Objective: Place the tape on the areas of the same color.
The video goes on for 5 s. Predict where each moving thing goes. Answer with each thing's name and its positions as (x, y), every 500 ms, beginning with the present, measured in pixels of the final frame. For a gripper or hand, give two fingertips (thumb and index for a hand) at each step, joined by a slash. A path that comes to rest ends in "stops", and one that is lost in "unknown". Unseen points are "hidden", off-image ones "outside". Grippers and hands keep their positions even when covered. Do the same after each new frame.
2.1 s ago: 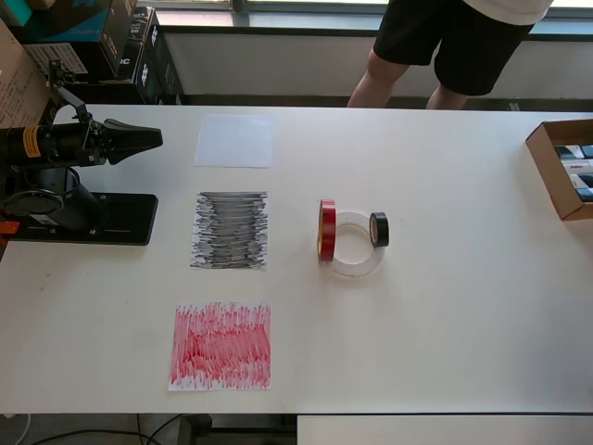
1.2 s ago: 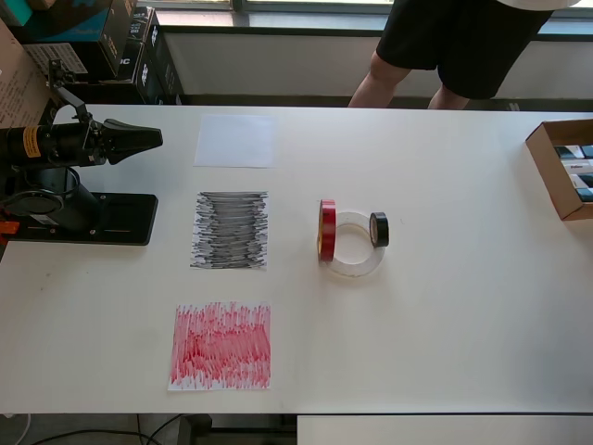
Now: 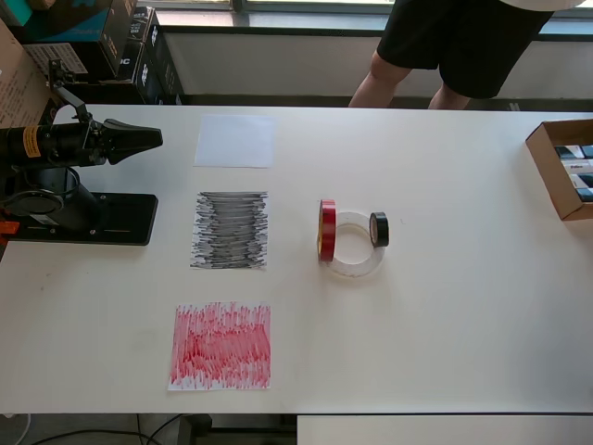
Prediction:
human hand on the right: outside outside outside outside outside outside outside (535, 40)/(537, 47) (501, 40)/(503, 47) (519, 52)/(526, 60) (514, 52)/(520, 59)
robot's right gripper: (160, 137)/(160, 137) (160, 137)/(160, 137) (157, 134)/(157, 134) (153, 82)/(153, 82) (227, 5)/(227, 5) outside (266, 111)/(266, 111) (270, 149)/(270, 149) (282, 154)/(282, 154) (282, 156)/(282, 156) (284, 147)/(284, 147)

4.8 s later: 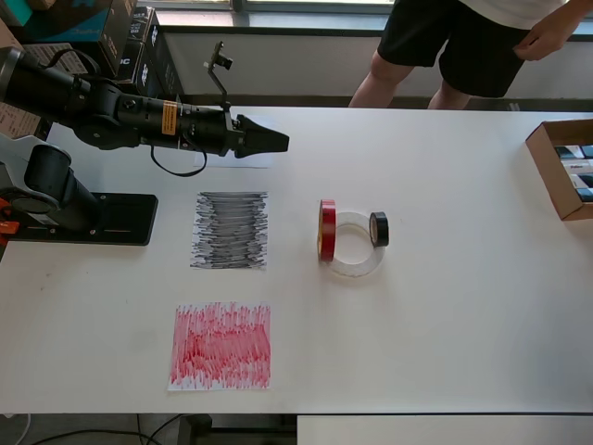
human hand on the right: (514, 48)/(520, 57) (513, 57)/(521, 62) (493, 50)/(498, 56) (493, 47)/(496, 52) (494, 43)/(494, 49) (498, 48)/(499, 53) (508, 48)/(508, 52) (516, 49)/(515, 54) (513, 49)/(512, 53) stops
robot's right gripper: (284, 146)/(284, 146) (286, 160)/(286, 160) (283, 183)/(283, 183) (282, 199)/(282, 199) (292, 161)/(292, 161) (324, 149)/(324, 149) (347, 150)/(347, 150) (345, 156)/(345, 156) (334, 157)/(334, 157) (331, 175)/(331, 175) (335, 174)/(335, 174)

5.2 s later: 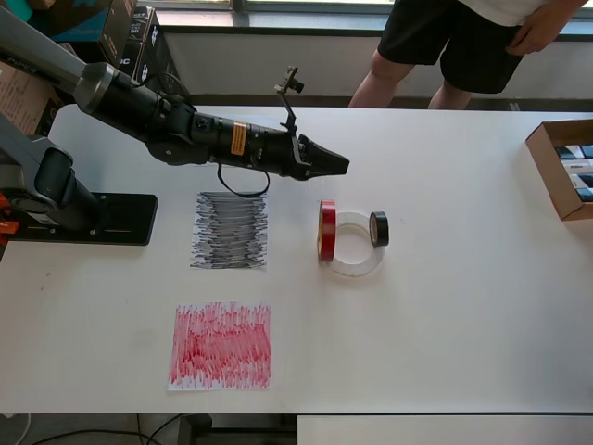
robot's right gripper: (343, 168)/(343, 168) (366, 131)/(366, 131) (335, 175)/(335, 175) (306, 187)/(306, 187) (294, 194)/(294, 194) (294, 199)/(294, 199) (288, 204)/(288, 205) (292, 200)/(291, 206) (321, 193)/(321, 194) (360, 196)/(360, 197) (372, 214)/(372, 215)

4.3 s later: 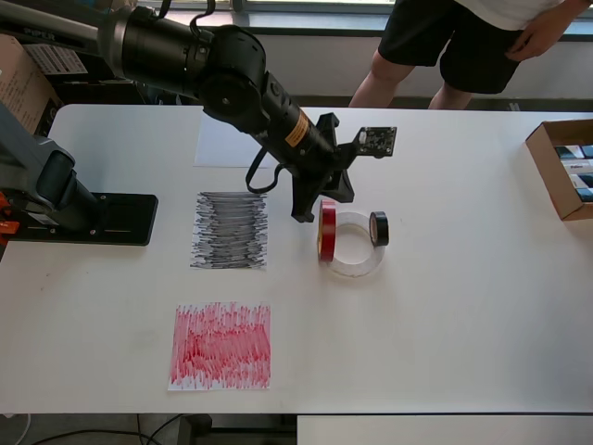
red tape roll: (327, 231) (327, 231) (327, 231) (315, 234) (296, 238) (288, 240) stops
robot's right gripper: (348, 195)/(348, 196) (373, 205)/(373, 206) (366, 221)/(366, 221) (354, 222)/(354, 222) (328, 224)/(328, 225) (314, 191)/(314, 192) (274, 229)/(274, 229) (273, 246)/(273, 250) (282, 248)/(284, 259) (282, 252)/(285, 265) (282, 253)/(284, 266)

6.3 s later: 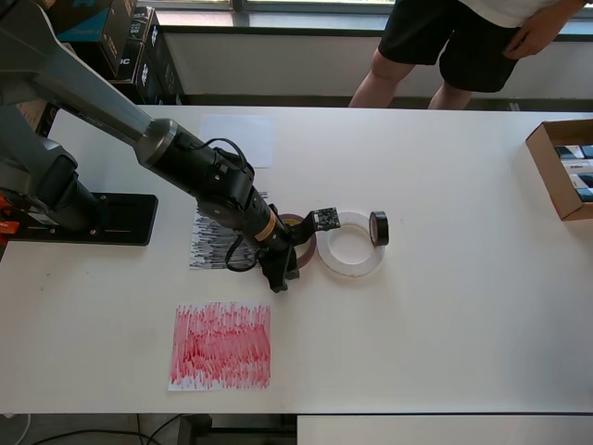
red tape roll: (288, 242) (289, 242) (289, 241) (290, 241) (273, 235) (249, 245) (206, 314) (198, 356) (214, 347) (219, 346) (223, 345)
white tape roll: (351, 244) (351, 244) (352, 244) (352, 244) (359, 245) (364, 246) stops
human hand on the right: (506, 50)/(505, 54) (506, 50)/(505, 54) (507, 50)/(506, 54) (507, 50)/(506, 54) (507, 51)/(506, 55) (508, 52)/(507, 56) (508, 52)/(508, 56) (508, 52)/(507, 55) (506, 49)/(505, 55) (499, 42)/(493, 55) (492, 34)/(482, 56)
robot's right gripper: (292, 259)/(294, 270) (292, 261)/(294, 269) (290, 257)/(291, 265) (292, 260)/(293, 265) (311, 244)/(311, 249) (246, 261)/(245, 266) (190, 340)/(186, 346) (186, 386)/(183, 393) (203, 371)/(200, 377) (213, 361)/(211, 367) (220, 367)/(218, 374)

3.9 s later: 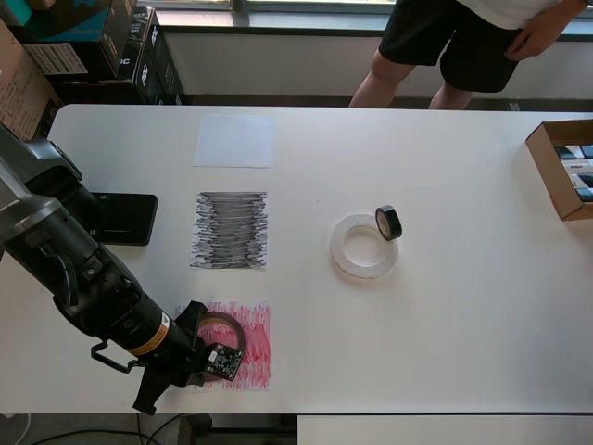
red tape roll: (213, 347) (218, 346) (222, 345) stops
human hand on the right: (508, 51)/(507, 55) (501, 43)/(496, 55) (494, 36)/(484, 56) (485, 32)/(474, 56) (472, 44)/(467, 55) (497, 29)/(501, 42) (503, 62)/(506, 74) outside outside outside outside
human hand on the left: outside outside outside outside outside (335, 33)/(327, 35) (337, 26)/(332, 31) (324, 23)/(322, 31) (297, 27)/(298, 34) (318, 34)/(317, 40) (340, 41)/(336, 46)
robot's right gripper: (202, 372)/(199, 379) (213, 361)/(211, 368) (220, 367)/(218, 374) (222, 363)/(217, 378) (234, 376)/(227, 398) (284, 310)/(283, 331) (312, 238)/(317, 254) (343, 217)/(351, 229) (369, 215)/(378, 224) (365, 213)/(374, 217) (373, 209)/(382, 204)

